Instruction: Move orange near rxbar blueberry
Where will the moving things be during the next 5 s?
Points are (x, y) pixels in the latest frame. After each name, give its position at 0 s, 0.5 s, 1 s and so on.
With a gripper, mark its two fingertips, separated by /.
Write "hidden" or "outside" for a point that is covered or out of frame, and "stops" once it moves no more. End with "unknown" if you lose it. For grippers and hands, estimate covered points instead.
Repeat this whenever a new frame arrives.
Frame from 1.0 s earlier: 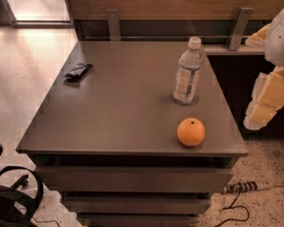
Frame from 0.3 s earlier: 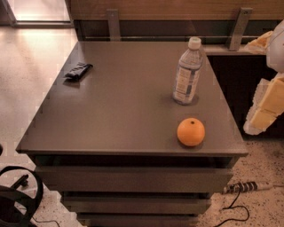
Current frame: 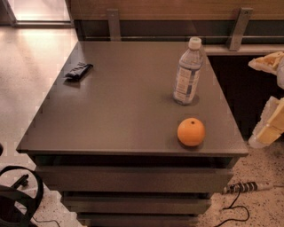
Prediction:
orange: (191, 132) (191, 132) (191, 132) (191, 132) (191, 132) (191, 132) (191, 131) (189, 130) (188, 129) (187, 131) (177, 125)
robot gripper: (249, 64)/(252, 145) (242, 77)/(245, 156) (232, 85)/(235, 160) (221, 89)/(222, 160) (215, 93)/(213, 161) (208, 97)/(207, 163) (201, 104)/(199, 156) (192, 112)/(190, 145) (189, 115)/(186, 142) (188, 117)/(185, 143) (178, 111)/(174, 138)

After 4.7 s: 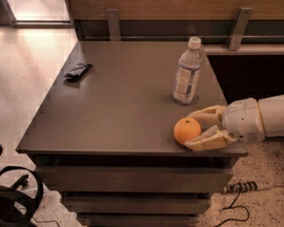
orange: (187, 131) (172, 122) (157, 112) (142, 103) (128, 96) (113, 88) (111, 84) (112, 81) (104, 80) (93, 79) (82, 78)
robot gripper: (187, 117)/(185, 144) (173, 108)/(169, 135) (159, 98)/(152, 126) (145, 90)/(136, 117) (132, 83)/(120, 109) (118, 76)/(105, 101) (116, 72)/(102, 96) (117, 70)/(104, 92) (109, 70)/(96, 89) (98, 69)/(85, 87) (87, 69)/(74, 87)

